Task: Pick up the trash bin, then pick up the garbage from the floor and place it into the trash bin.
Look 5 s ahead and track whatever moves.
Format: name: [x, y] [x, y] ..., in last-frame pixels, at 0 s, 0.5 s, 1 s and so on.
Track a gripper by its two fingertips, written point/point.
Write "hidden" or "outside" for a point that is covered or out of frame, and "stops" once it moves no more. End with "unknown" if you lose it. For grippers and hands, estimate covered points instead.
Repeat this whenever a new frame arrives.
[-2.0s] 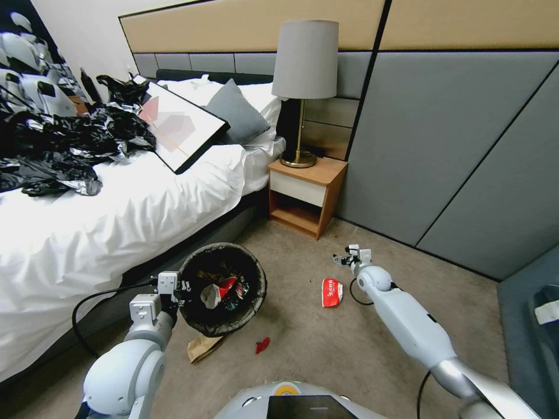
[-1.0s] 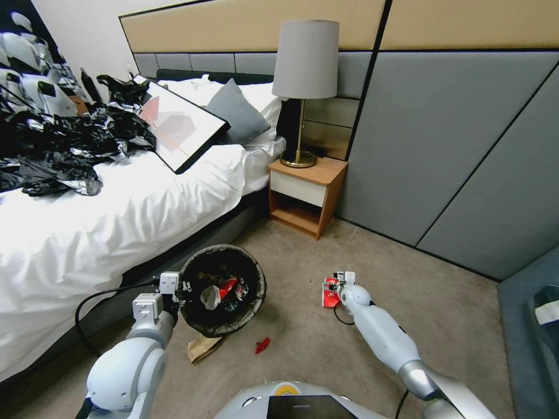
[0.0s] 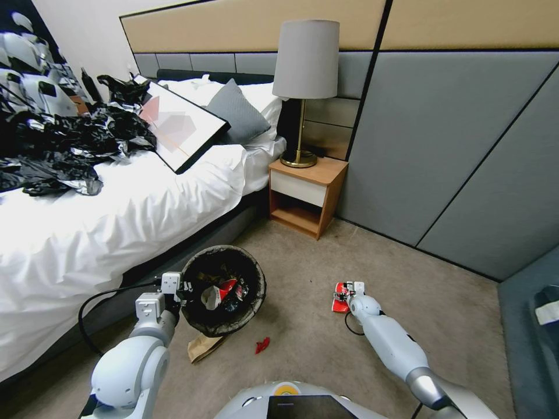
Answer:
crushed red paper cup: [341, 298] [344, 295] [348, 290] [346, 280] [321, 254] [276, 231] [225, 249] [214, 273] [213, 282] [220, 288] [234, 298]
robot's right gripper: [352, 295]/[335, 293] [347, 290]/[342, 290] [346, 285]/[346, 285] [347, 276]/[347, 276] [310, 239]/[310, 239] [265, 216]/[265, 216] [209, 236]/[209, 236] [208, 266]/[208, 266] [212, 271]/[207, 274] [220, 264]/[201, 276] [232, 258]/[205, 273]

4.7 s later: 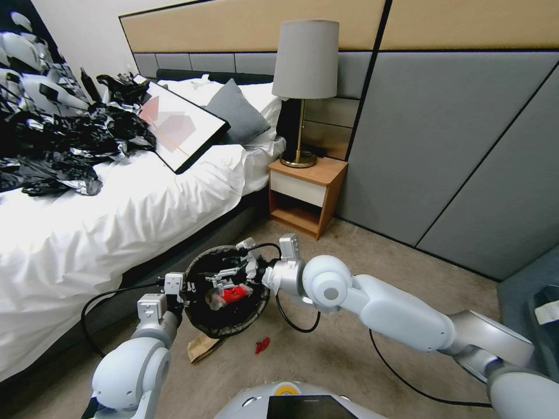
crushed red paper cup: [232, 293] [235, 301] stops
small crumpled red scrap: [262, 346] [262, 346] [262, 346] [262, 346] [264, 345] [274, 345] [295, 346] [314, 348] [326, 353] [330, 355] [330, 355]
brown paper bag: [206, 346] [206, 346] [206, 346] [206, 346] [208, 345] [222, 339] [249, 326] [274, 316] [287, 315] [292, 315] [292, 315]
robot's right gripper: [226, 260]/[201, 275] [232, 251]/[205, 266] [327, 184]/[298, 192] [412, 203]/[376, 207] [411, 224]/[376, 226] [405, 227]/[371, 229] [401, 227]/[368, 229] [398, 227]/[365, 230] [399, 229]/[366, 230] [397, 232]/[365, 232] [396, 233]/[364, 234]

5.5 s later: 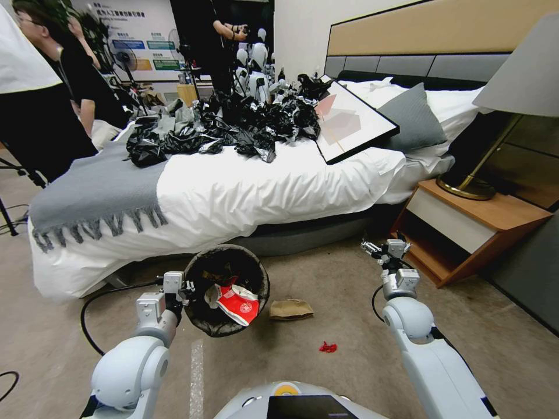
robot's right gripper: [397, 231]/[365, 231] [396, 232]/[365, 232] [361, 247]/[336, 251] [334, 274]/[313, 282] [317, 296]/[298, 307] [323, 310]/[304, 321] [327, 317]/[308, 327] [331, 326]/[311, 336] [332, 335]/[313, 346] [336, 340]/[316, 350] [334, 345]/[317, 354]

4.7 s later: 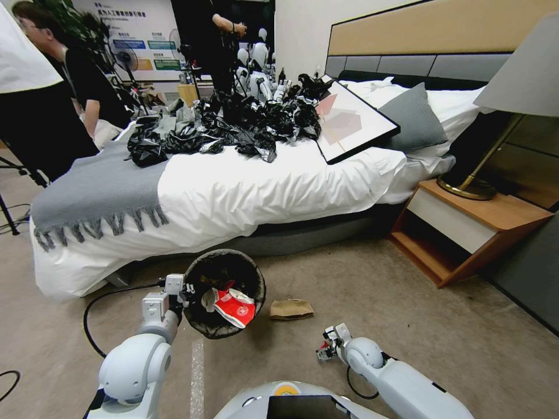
small crumpled red scrap: [328, 347] [328, 348] [328, 348] [328, 349] [328, 350] [322, 325] [317, 301] [285, 285] [248, 272] [210, 259] [208, 264]
robot's right gripper: [336, 342]/[317, 352] [332, 346]/[318, 354] [333, 346]/[319, 355] [334, 346]/[320, 355] [328, 348]/[325, 350] [327, 345]/[327, 346] [318, 306]/[318, 306] [292, 236]/[292, 236] [237, 198]/[237, 198] [199, 240]/[199, 240] [216, 268]/[216, 268]

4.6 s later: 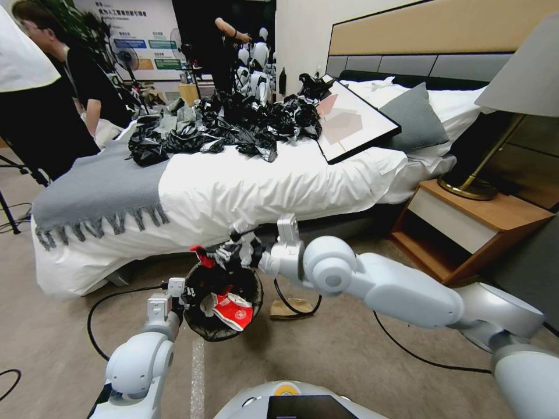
black lined trash bin: [222, 297] [221, 297] [221, 297] [220, 296] [220, 295] [216, 292] [209, 291] [209, 291] [211, 292] stops
crushed red paper cup: [232, 311] [231, 310] [231, 310] [230, 309] [230, 308] [227, 306] [221, 303] [221, 304] stops
small crumpled red scrap: [203, 257] [209, 266] [216, 276] hidden hidden hidden hidden hidden hidden hidden hidden
robot's left gripper: [191, 281]/[191, 281] [190, 279]/[190, 279] [190, 281]/[190, 281] [189, 281]/[189, 281] [189, 281]/[189, 281] [182, 276]/[182, 276] [173, 275]/[173, 275] [174, 276]/[175, 276] [176, 277]/[177, 277] stops
robot's right gripper: [199, 248]/[199, 249] [218, 271]/[218, 271] [224, 270]/[218, 275] [231, 261]/[210, 277] [238, 246]/[212, 263] [307, 202]/[282, 211] [332, 242]/[309, 250] [318, 269]/[300, 282] [311, 283]/[294, 297] [311, 292]/[296, 305] [311, 287]/[295, 299]

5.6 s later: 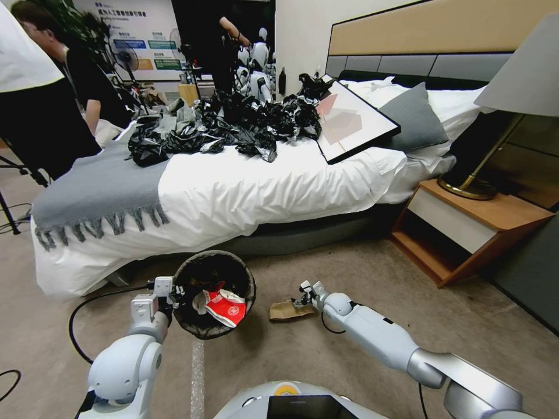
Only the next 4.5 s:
robot's right gripper: [306, 288]/[291, 300] [308, 288]/[293, 301] [309, 292]/[294, 305] [298, 294]/[283, 307] [288, 297]/[283, 302] [287, 299]/[287, 299] [290, 299]/[290, 300] [296, 288]/[288, 295] [292, 283]/[276, 296] [286, 290]/[271, 305]

